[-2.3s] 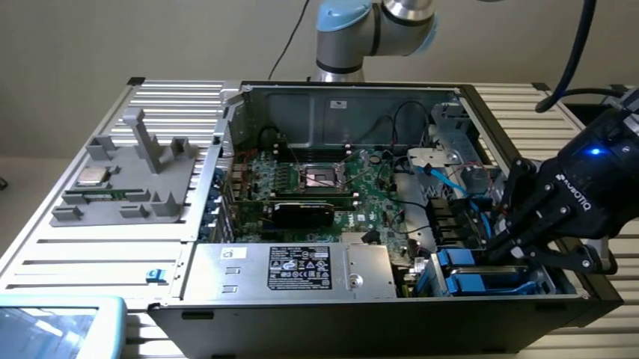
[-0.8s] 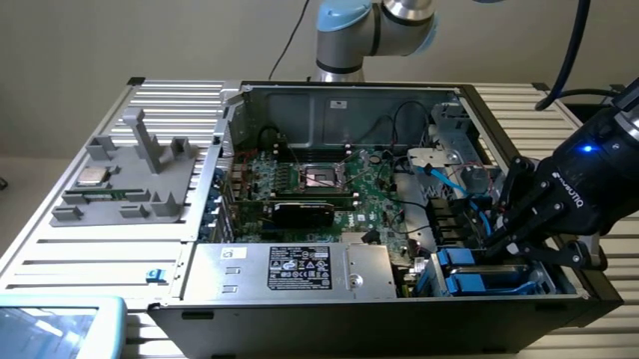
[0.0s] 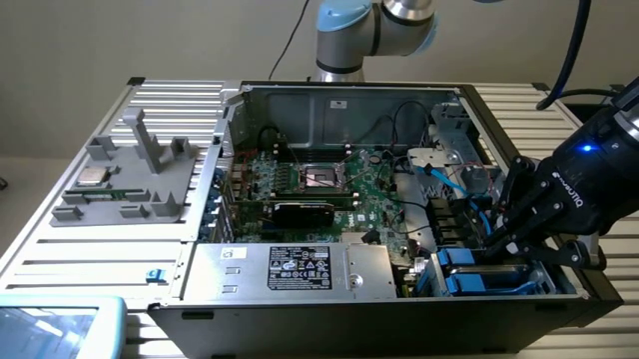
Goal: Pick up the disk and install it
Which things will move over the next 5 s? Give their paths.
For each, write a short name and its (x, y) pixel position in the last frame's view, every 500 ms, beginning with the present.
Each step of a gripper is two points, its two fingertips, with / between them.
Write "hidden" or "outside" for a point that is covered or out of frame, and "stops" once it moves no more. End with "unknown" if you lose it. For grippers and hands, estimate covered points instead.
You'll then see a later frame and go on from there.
gripper: (495, 252)/(493, 247) (495, 252)/(493, 247) (496, 253)/(492, 246) (497, 256)/(491, 243) (496, 257)/(490, 242) (495, 259)/(487, 240) (490, 259)/(482, 240) (488, 257)/(481, 238) (487, 257)/(480, 237) (489, 257)/(482, 238) (502, 258)/(494, 239)

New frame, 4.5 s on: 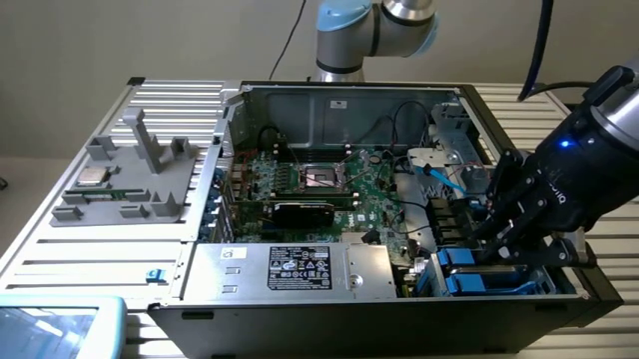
gripper: (489, 257)/(482, 238) (502, 258)/(494, 239) (506, 258)/(498, 239) (512, 257)/(503, 238) (517, 257)/(508, 238) (522, 258)/(512, 238) (524, 264)/(514, 244) (524, 270)/(513, 250) (524, 270)/(514, 250) (528, 269)/(517, 249) (530, 269)/(519, 248)

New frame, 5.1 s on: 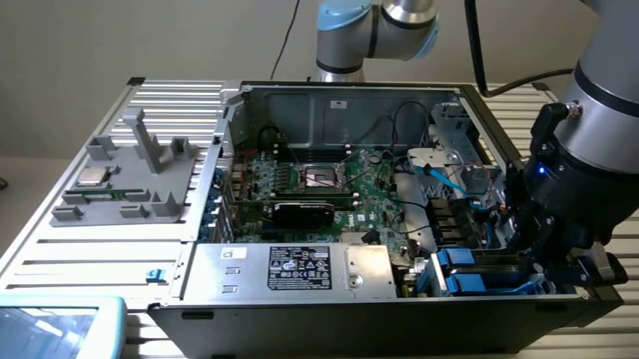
gripper: (531, 269)/(519, 248) (531, 269)/(520, 248) (532, 268)/(520, 248) (530, 264)/(523, 252) (529, 264)/(523, 252) (528, 261)/(525, 256) (527, 262)/(524, 257) (522, 262)/(519, 256) (508, 261)/(505, 256) (503, 262)/(500, 257) (502, 262)/(499, 257)

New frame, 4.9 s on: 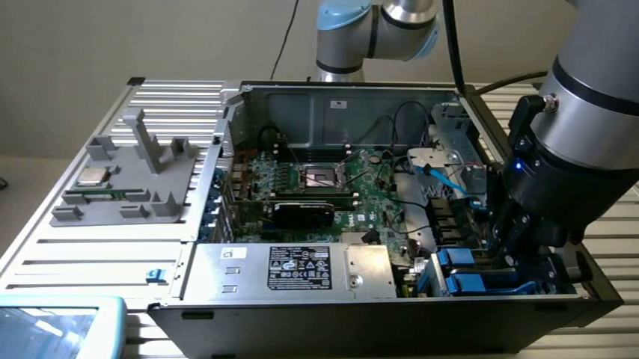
gripper: (502, 262)/(499, 257) (501, 264)/(498, 258) (501, 264)/(498, 259) (502, 269)/(500, 263) (502, 272)/(500, 267) (499, 276)/(496, 271) (499, 278)/(497, 273) (496, 278)/(494, 273) (492, 277)/(490, 271) stops

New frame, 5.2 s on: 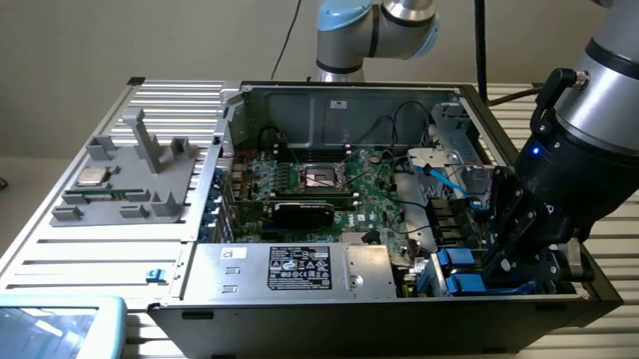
gripper: (495, 272)/(493, 267) (496, 270)/(494, 265) (496, 269)/(494, 264) (493, 267)/(491, 262) (490, 266)/(488, 261) (490, 264)/(488, 259) (493, 262)/(491, 257) (494, 258)/(492, 253) (494, 252)/(492, 247) stops

